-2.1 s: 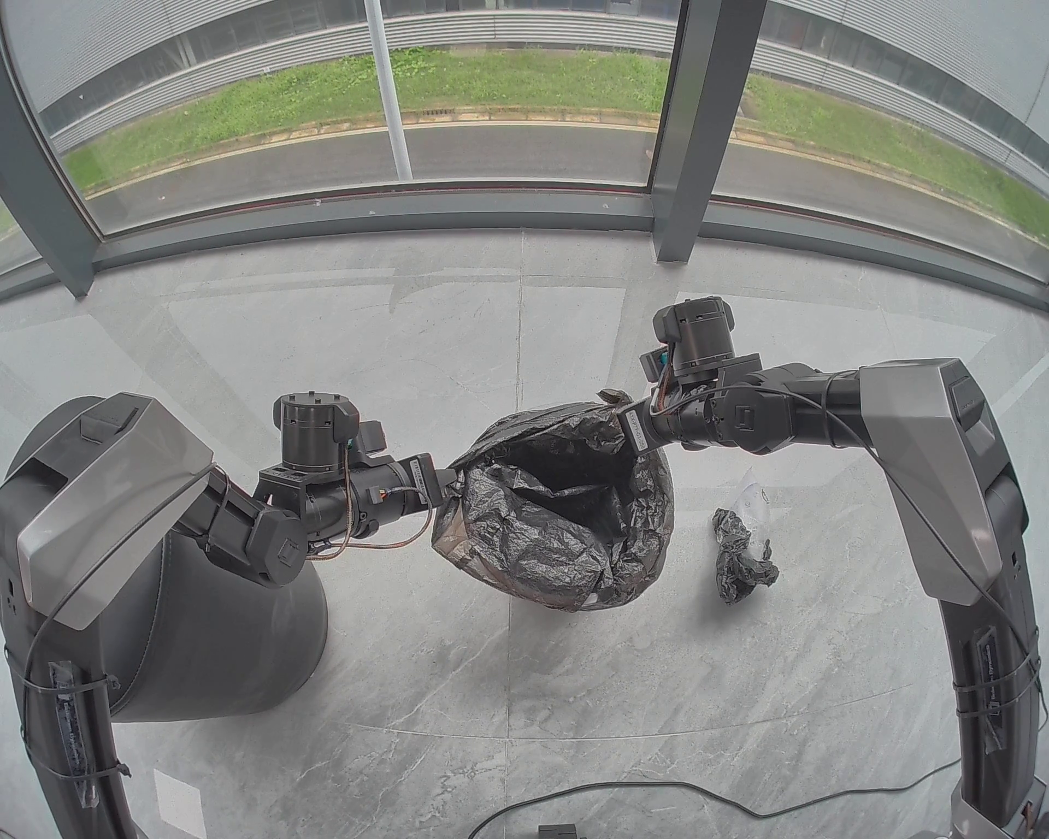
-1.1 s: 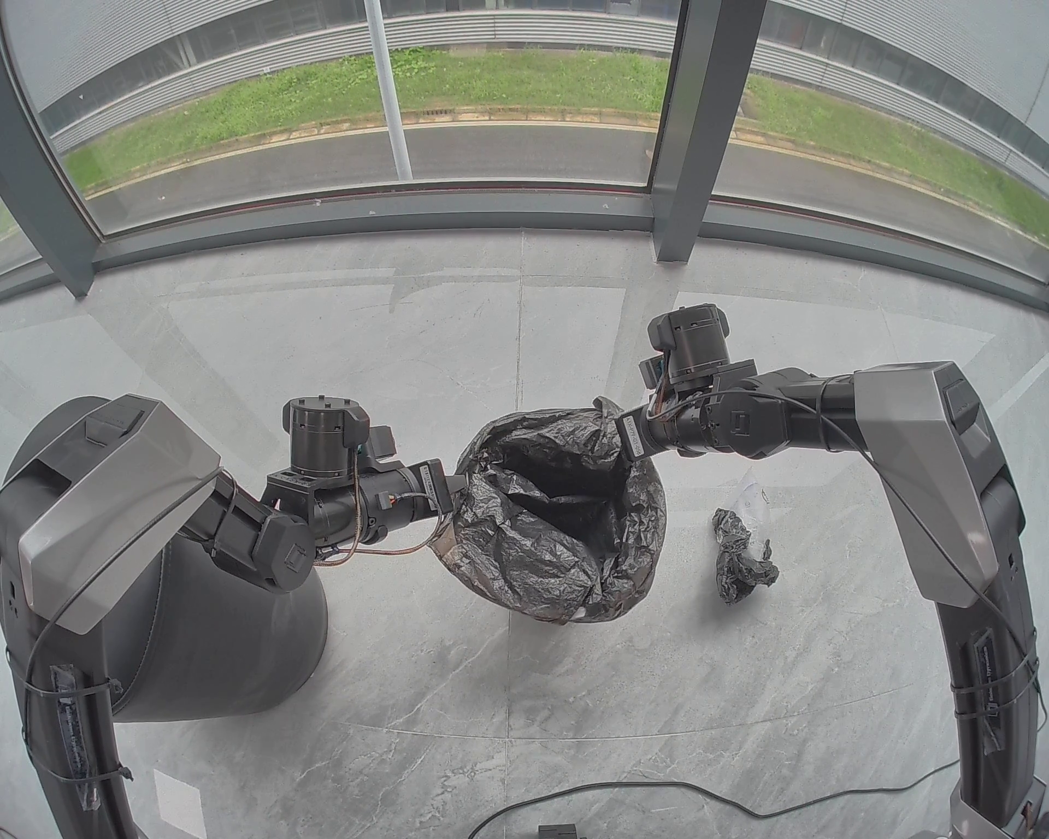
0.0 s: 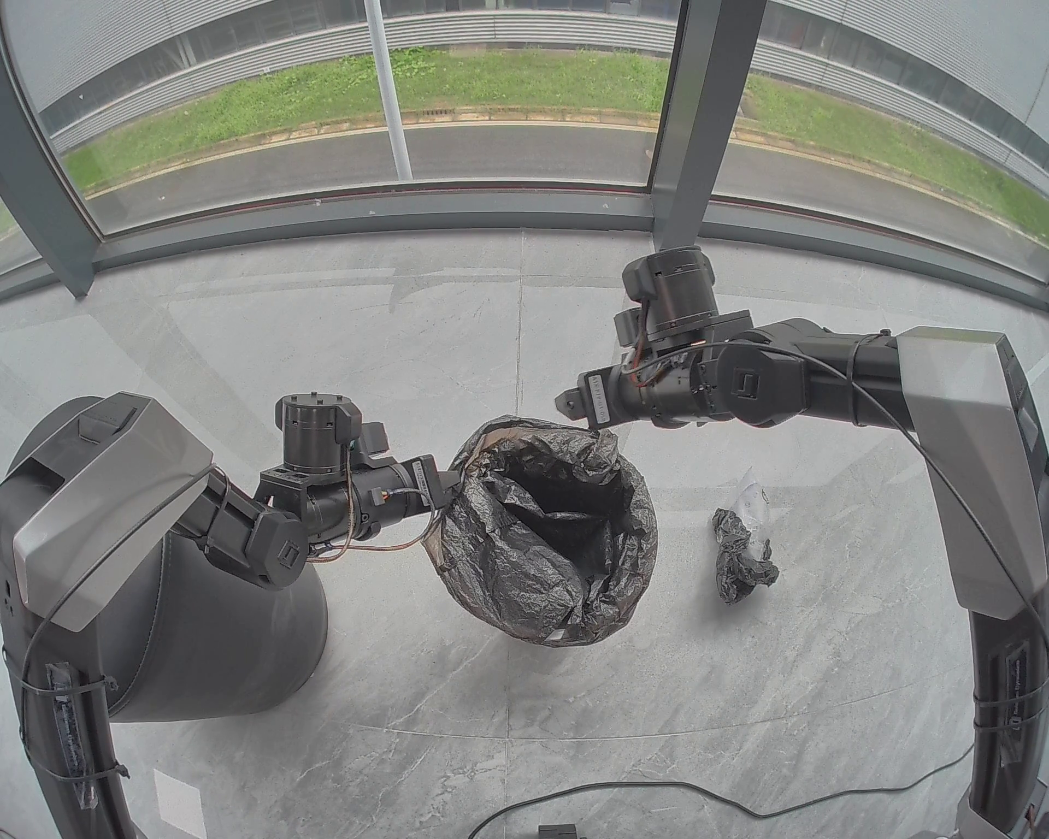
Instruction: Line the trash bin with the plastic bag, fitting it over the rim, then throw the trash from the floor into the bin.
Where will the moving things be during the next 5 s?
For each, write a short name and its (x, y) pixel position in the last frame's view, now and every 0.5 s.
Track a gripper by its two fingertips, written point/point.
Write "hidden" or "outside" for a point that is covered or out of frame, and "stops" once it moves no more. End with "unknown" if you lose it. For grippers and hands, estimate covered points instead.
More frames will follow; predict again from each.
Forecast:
robot's left gripper: (455, 476)/(458, 475) (435, 485)/(438, 484) (444, 507)/(447, 505) (432, 521)/(471, 505) (405, 536)/(464, 505) (404, 531)/(461, 498) (405, 523)/(471, 479) (262, 520)/(343, 487) (271, 543)/(352, 519) (279, 560)/(361, 539) (285, 560)/(366, 539)
robot's right gripper: (561, 412)/(639, 392) (490, 461)/(572, 442) (492, 468)/(573, 448) (493, 466)/(574, 447) (493, 470)/(573, 451) (493, 470)/(574, 452) (522, 474)/(606, 468) (698, 514)/(772, 515) (738, 484)/(800, 488) (741, 504)/(798, 506) (730, 511)/(786, 509)

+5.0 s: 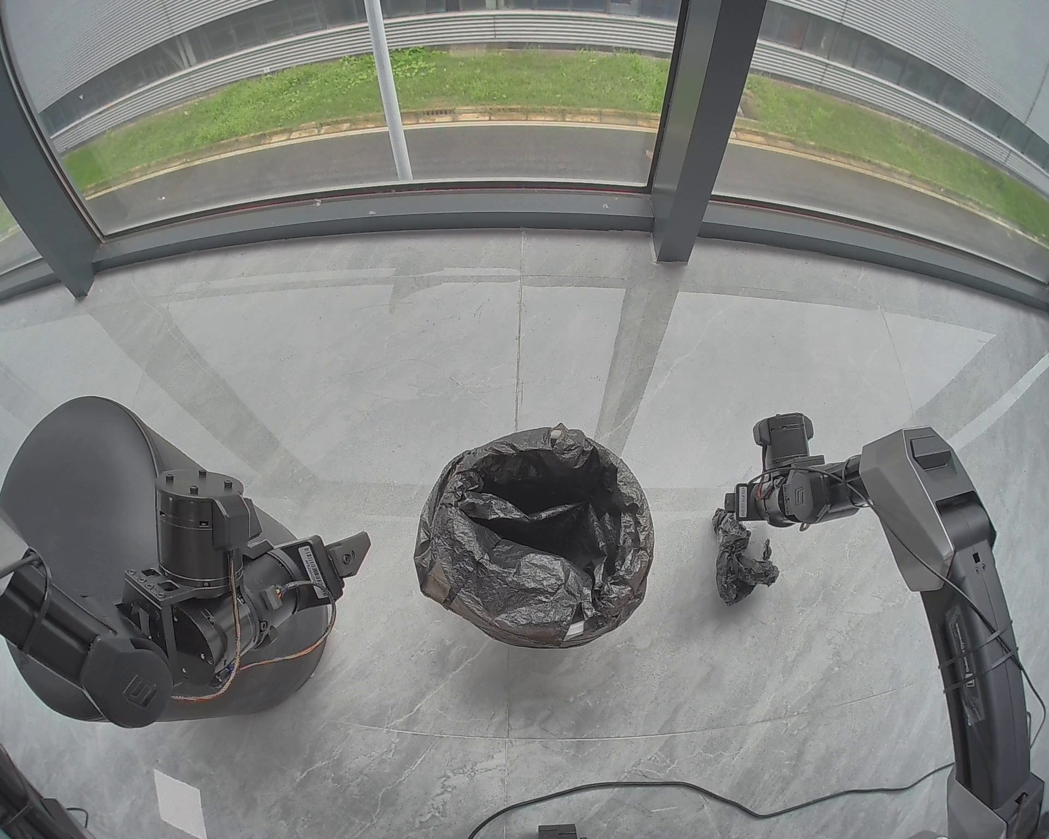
crumpled black and white trash: (742, 546) (762, 553) (753, 524) (659, 440) (577, 450) (548, 474) (544, 489) (539, 524) (539, 524) (536, 525) (530, 527)
robot's left gripper: (285, 560)/(366, 539) (293, 568)/(373, 549) (294, 570)/(373, 551) (297, 573)/(378, 555) (296, 573)/(377, 555) (295, 572)/(377, 554) (299, 576)/(381, 559) stops
robot's right gripper: (730, 511)/(786, 509) (727, 546)/(777, 543) (750, 514)/(756, 514) (672, 390)/(680, 391) (516, 454)/(527, 454) (514, 444)/(522, 445) (504, 467)/(529, 469) (482, 444)/(566, 452) (454, 481)/(544, 487) (455, 506)/(533, 510) (486, 570)/(557, 569)

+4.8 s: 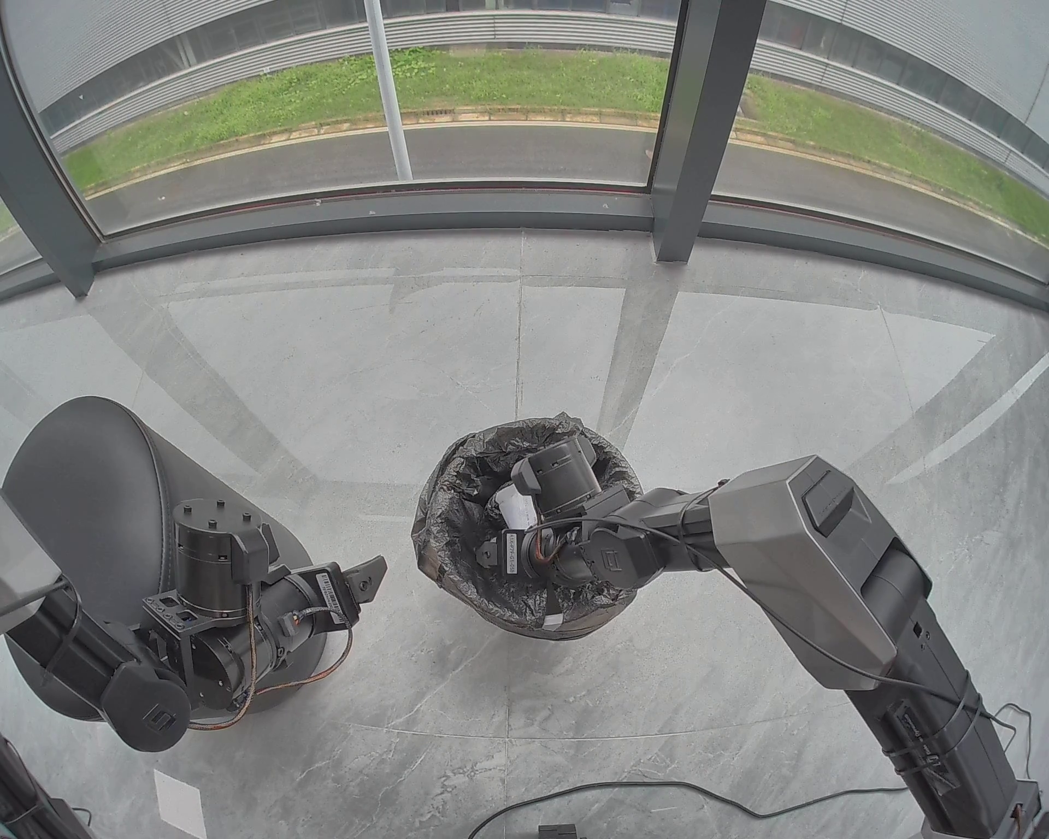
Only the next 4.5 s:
round trash bin: (528, 529) (528, 529) (528, 529) (528, 529) (538, 537) (545, 544) stops
black plastic bin liner: (528, 528) (528, 528) (528, 528) (528, 528) (538, 537) (545, 544) stops
crumpled black and white trash: (531, 526) (528, 530) (526, 531) (524, 541) (528, 556) (536, 565) stops
robot's left gripper: (301, 578)/(383, 562) (301, 579)/(383, 563) (301, 578)/(383, 562) (301, 579)/(383, 563) (303, 583)/(385, 567) (303, 584)/(385, 568) (300, 578)/(382, 561) (293, 564)/(374, 544) (214, 515)/(302, 510) (58, 525)/(129, 550)
robot's right gripper: (484, 563)/(556, 563) (484, 534)/(558, 538) (465, 483)/(547, 490) (457, 526)/(536, 530) (505, 591)/(578, 590) (514, 597)/(587, 595) (520, 588)/(597, 584) (540, 578)/(629, 567) (754, 579)/(860, 540) outside

